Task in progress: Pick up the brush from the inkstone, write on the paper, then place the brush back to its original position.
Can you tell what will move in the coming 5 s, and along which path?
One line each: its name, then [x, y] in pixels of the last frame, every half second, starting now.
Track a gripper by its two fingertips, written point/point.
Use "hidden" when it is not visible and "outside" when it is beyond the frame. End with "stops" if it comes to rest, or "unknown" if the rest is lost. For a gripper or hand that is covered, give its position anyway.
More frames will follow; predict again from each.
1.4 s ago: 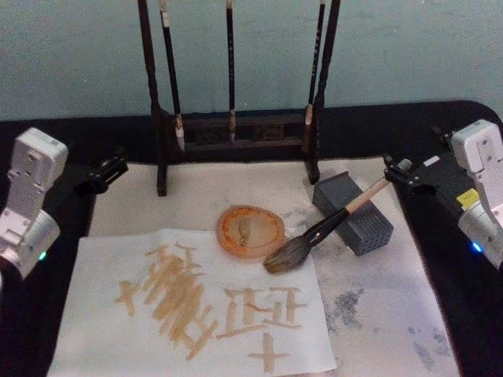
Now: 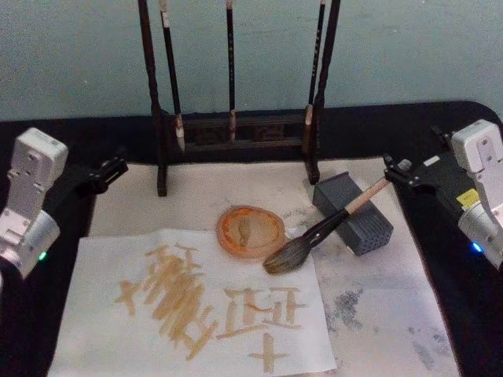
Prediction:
robot's right gripper: [387, 160]/[433, 134] [387, 160]/[433, 134] [388, 159]/[433, 135] [387, 160]/[433, 138] [387, 177]/[431, 161] [385, 194]/[420, 192] [395, 186]/[418, 195] [390, 173]/[406, 188] [388, 173]/[401, 190] [378, 171]/[389, 189] [372, 170]/[383, 188]

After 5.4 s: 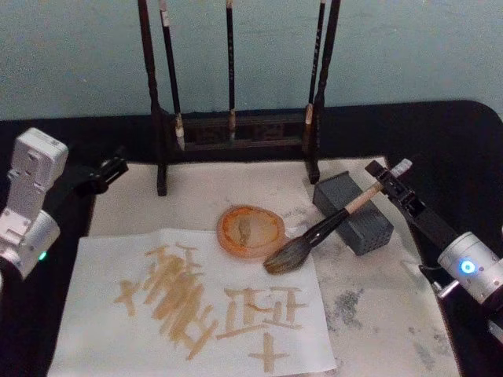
large calligraphy brush: [333, 220] [333, 220] [333, 220] [333, 220] [335, 218] [337, 214] [332, 206] [315, 205] [281, 217] [252, 223] [236, 234]
robot's right gripper: [373, 169]/[383, 187] [374, 171]/[381, 184] [378, 177]/[380, 181] [378, 177]/[380, 181] [378, 178]/[380, 181] [384, 167]/[385, 171] [381, 149]/[383, 152] [349, 143]/[353, 143] [292, 159]/[298, 155] [255, 164]/[262, 158] [238, 178]/[244, 173]

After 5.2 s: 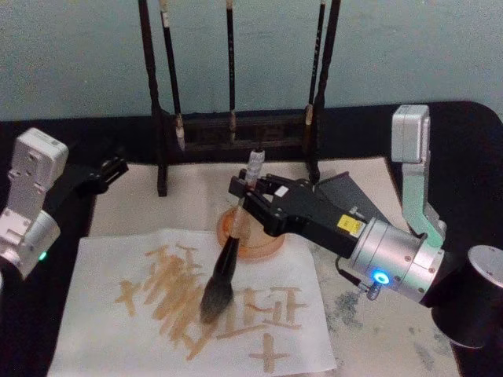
large calligraphy brush: [233, 240] [250, 247] [292, 236] [318, 220] [276, 222] [252, 241] [266, 249] [306, 233] [281, 221] [245, 246] [247, 260]
robot's right gripper: [236, 185]/[242, 180] [259, 192]/[265, 187] [303, 184]/[309, 180] [335, 168]/[341, 164] [285, 164]/[291, 158] [248, 195]/[254, 189] [284, 196]/[290, 192] [324, 184]/[330, 180] [301, 168]/[307, 163] [243, 195]/[249, 189] [260, 212]/[265, 207]

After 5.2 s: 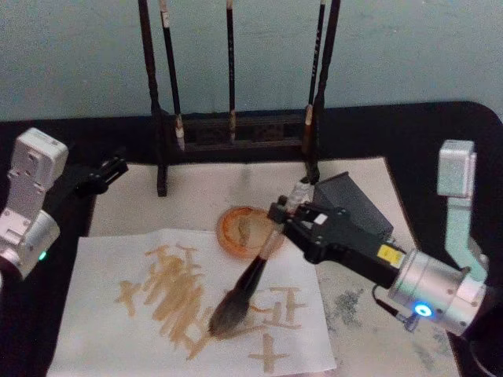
large calligraphy brush: [257, 263] [282, 248] [299, 228] [288, 190] [296, 170] [300, 175] [303, 181] [305, 189] [307, 194] [310, 198] [312, 200]
robot's right gripper: [275, 211]/[281, 206] [318, 200]/[324, 196] [324, 180]/[330, 175] [314, 135]/[319, 131] [331, 114]/[337, 113] [334, 120]/[340, 120] [336, 136]/[341, 137] [342, 146]/[347, 148] [348, 153]/[353, 155] [353, 161]/[357, 163] [357, 167]/[362, 170]

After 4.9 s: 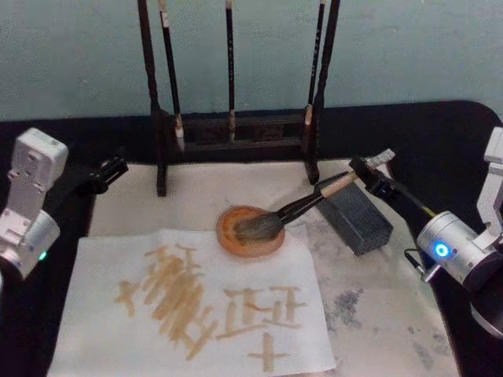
robot's right gripper: [357, 166]/[362, 168] [357, 168]/[362, 170] [354, 168]/[362, 171] [347, 164]/[368, 173] [349, 166]/[376, 177] [348, 174]/[377, 184] [355, 179]/[387, 187] [362, 194]/[398, 198] [358, 215]/[399, 207] [323, 227]/[366, 195] [311, 229]/[353, 194]

